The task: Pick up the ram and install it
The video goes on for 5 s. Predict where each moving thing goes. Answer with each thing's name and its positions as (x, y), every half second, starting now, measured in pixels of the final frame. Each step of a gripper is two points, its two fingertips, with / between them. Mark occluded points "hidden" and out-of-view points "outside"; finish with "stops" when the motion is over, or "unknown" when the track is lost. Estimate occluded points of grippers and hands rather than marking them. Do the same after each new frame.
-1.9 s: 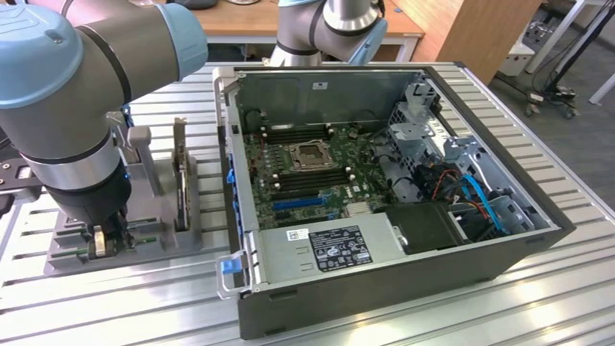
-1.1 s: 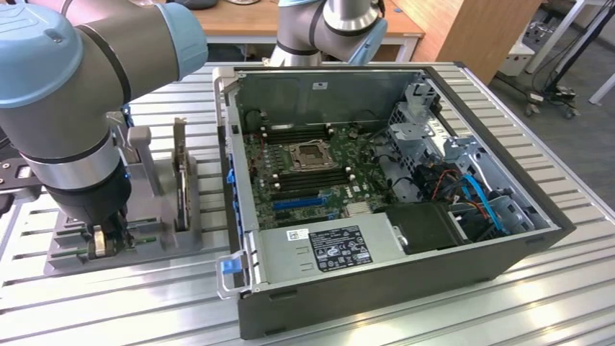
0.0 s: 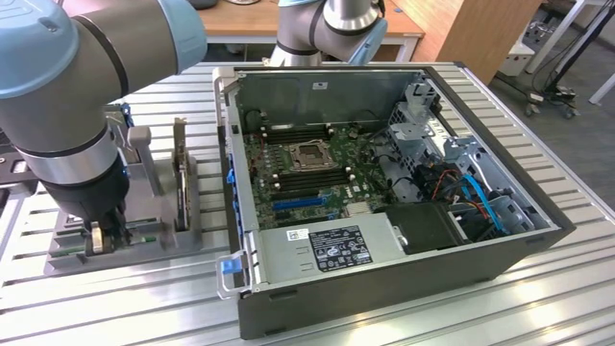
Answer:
green RAM stick: (102, 246) (100, 244) (98, 241) (96, 237) (92, 233) (88, 228) (84, 222) (78, 215) (72, 207) (66, 198) (59, 190)
gripper: (121, 242)/(121, 243) (119, 240)/(119, 241) (117, 236)/(117, 237) (115, 232)/(115, 233) (112, 228)/(112, 229) (109, 222)/(109, 223) (105, 215)/(105, 216) (101, 208)/(101, 209) (96, 200)/(96, 201) (91, 191)/(91, 193) (86, 182)/(86, 183)

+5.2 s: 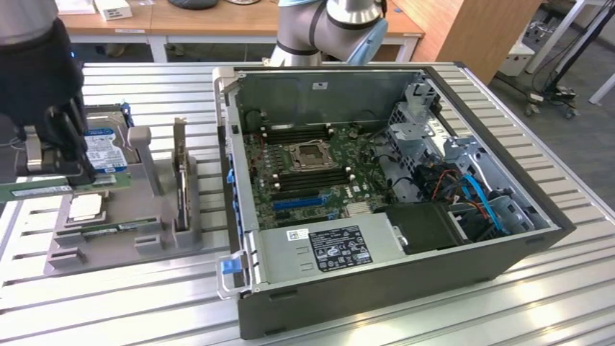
green RAM stick: (56, 186) (48, 175) (41, 165) (34, 155) (32, 149) (31, 144) (30, 139) (35, 134) (68, 133) (102, 131) (136, 129)
gripper: (84, 178)/(83, 179) (78, 168)/(77, 169) (72, 157)/(71, 158) (66, 146)/(65, 148) (60, 136)/(59, 138) (55, 127)/(54, 129) (54, 127)/(54, 128) (62, 127)/(62, 128) (88, 125)/(88, 127) (146, 122)/(146, 123) (169, 121)/(169, 122)

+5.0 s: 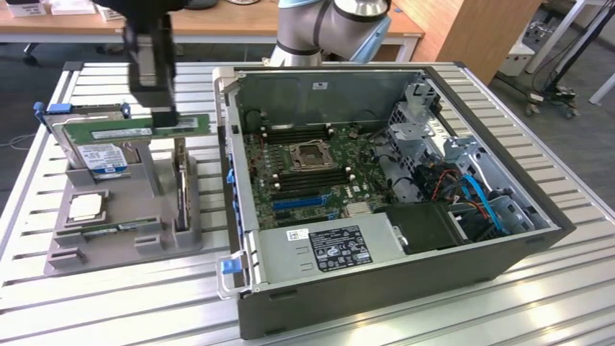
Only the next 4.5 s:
green RAM stick: (136, 129) (162, 128) (185, 126) (207, 125) (228, 124) (251, 123) (274, 121) (288, 120) (305, 120) (323, 119)
gripper: (169, 121)/(169, 122) (192, 120)/(192, 121) (214, 118)/(214, 120) (235, 117)/(236, 118) (256, 116)/(256, 117) (276, 115)/(276, 116) (295, 114)/(296, 115) (313, 113)/(313, 114) (328, 112)/(329, 113) (344, 111)/(344, 112)

